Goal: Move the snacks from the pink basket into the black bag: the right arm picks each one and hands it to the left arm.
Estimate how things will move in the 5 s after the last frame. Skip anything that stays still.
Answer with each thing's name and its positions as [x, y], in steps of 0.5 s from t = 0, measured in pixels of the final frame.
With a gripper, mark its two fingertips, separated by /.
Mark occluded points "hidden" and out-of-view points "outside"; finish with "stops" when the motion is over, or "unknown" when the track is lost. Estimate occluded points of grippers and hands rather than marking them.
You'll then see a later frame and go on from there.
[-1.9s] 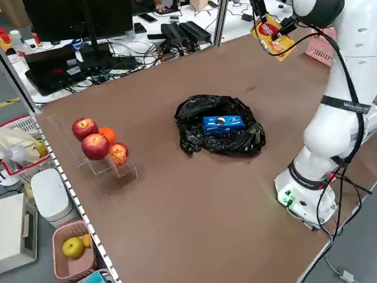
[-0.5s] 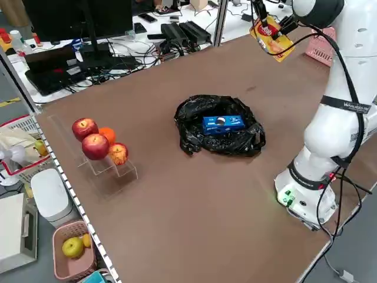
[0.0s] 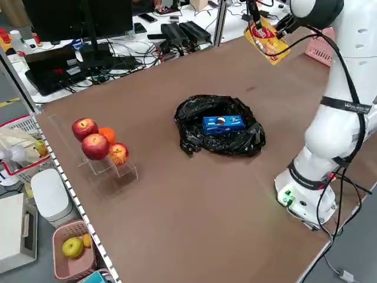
yellow wafer box: [267, 40] [241, 50] [230, 67] [228, 81] [228, 95] [225, 105] [222, 111] [220, 122] [219, 143] stops
left gripper: [259, 28]/[262, 23] [233, 36]/[236, 31] [220, 54]/[223, 49] [217, 70]/[220, 65] [216, 85]/[218, 80] [213, 96]/[215, 92] [209, 98]/[211, 94] [206, 93]/[209, 89] [207, 83]/[210, 80] [203, 59]/[207, 55] [199, 35]/[205, 30]
right gripper: [279, 38]/[273, 28] [276, 30]/[272, 22] outside outside outside outside outside outside outside outside [328, 38]/[325, 32]

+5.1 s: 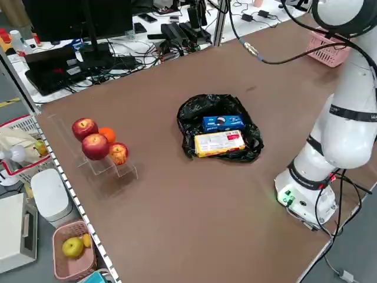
left gripper: [199, 31]/[204, 25] [204, 19]/[208, 17] [208, 14]/[212, 12] [212, 9]/[215, 8] [215, 9]/[218, 7] [218, 8]/[220, 6] stops
right gripper: [328, 38]/[325, 32] [329, 39]/[329, 32] [331, 39]/[330, 33] [332, 40]/[330, 34] [333, 41]/[331, 35] [335, 41]/[332, 35] [336, 42]/[333, 36] [336, 42]/[333, 37] [336, 42]/[333, 37] [337, 40]/[334, 36] [338, 40]/[334, 36]

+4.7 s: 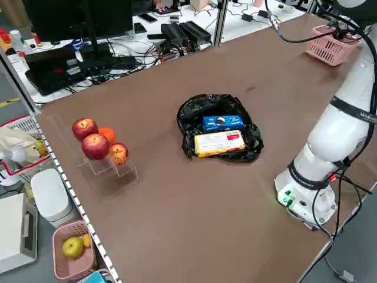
left gripper: [219, 9]/[222, 7] [219, 9]/[222, 8] [219, 10]/[222, 8] [219, 11]/[222, 9] [219, 11]/[222, 9] [219, 12]/[222, 10] [219, 13]/[222, 12] [220, 16]/[223, 14] [220, 17]/[223, 15] [221, 19]/[224, 17] [224, 20]/[227, 18]

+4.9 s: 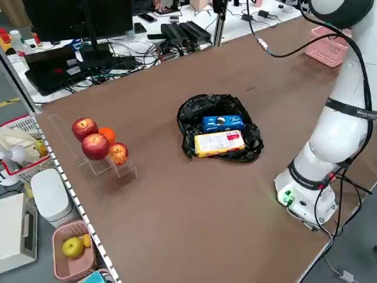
left gripper: [222, 20]/[225, 18] [231, 20]/[234, 18] [239, 20]/[243, 18] [247, 21]/[252, 18] [253, 19]/[257, 16] [258, 18]/[263, 15] [263, 17]/[269, 14] [269, 9]/[273, 5] [277, 8]/[280, 2] [278, 6]/[281, 1] [277, 4]/[279, 0]
right gripper: [331, 38]/[328, 35] outside outside outside outside outside [292, 8]/[293, 5] [292, 8]/[293, 5] [293, 9]/[294, 6] [294, 10]/[295, 5] [295, 12]/[297, 4]

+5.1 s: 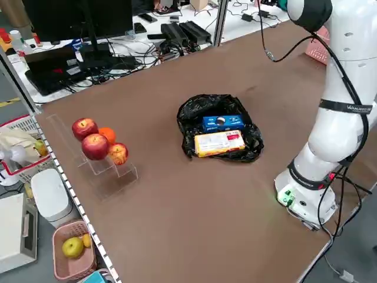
teal snack packet: [285, 4] [276, 9] [268, 14] [260, 19] [242, 49] [223, 80] [211, 101] [209, 108] [206, 115] stops
left gripper: [277, 4]/[279, 0] [268, 8]/[271, 4] [260, 12]/[262, 8] [251, 16]/[254, 12] [232, 45]/[235, 41] [213, 74]/[217, 71] [199, 87]/[205, 83] [193, 77]/[204, 68] [187, 67]/[204, 54] [193, 41]/[212, 32] outside

